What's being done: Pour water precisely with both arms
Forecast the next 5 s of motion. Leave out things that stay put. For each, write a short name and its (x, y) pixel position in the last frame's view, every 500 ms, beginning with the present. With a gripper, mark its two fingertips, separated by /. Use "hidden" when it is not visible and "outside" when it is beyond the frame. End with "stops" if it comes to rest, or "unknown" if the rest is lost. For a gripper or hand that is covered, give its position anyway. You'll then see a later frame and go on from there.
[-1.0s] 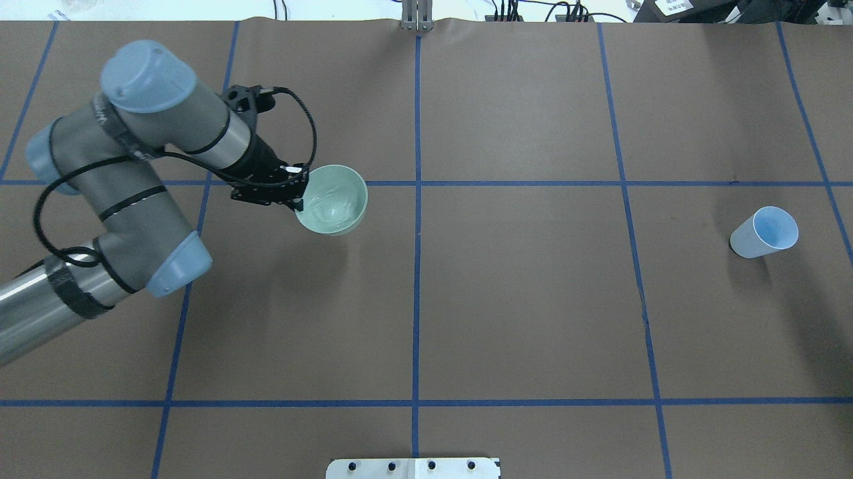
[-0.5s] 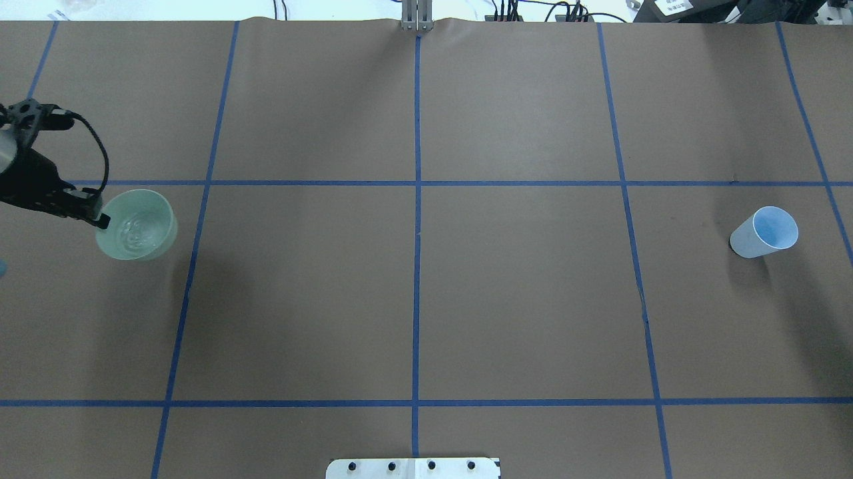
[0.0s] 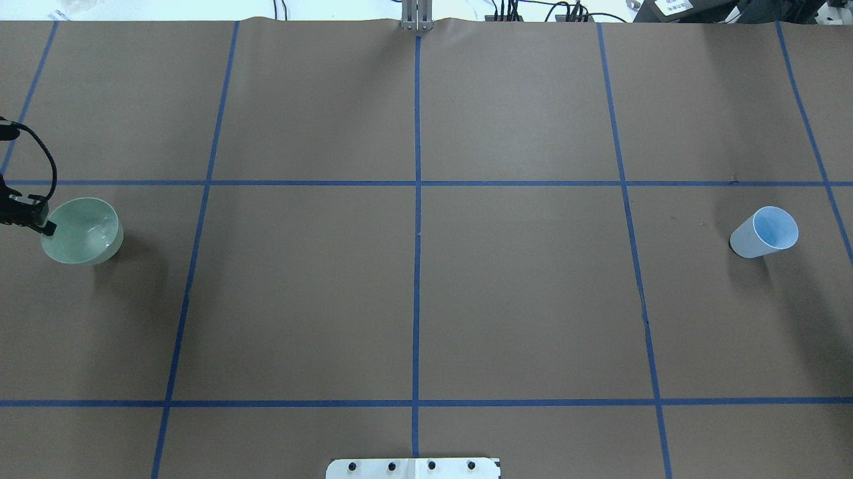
robot's left gripper: (47, 232)/(48, 232) (37, 233)/(48, 233) outside/(32, 190) outside outside outside outside outside outside outside outside

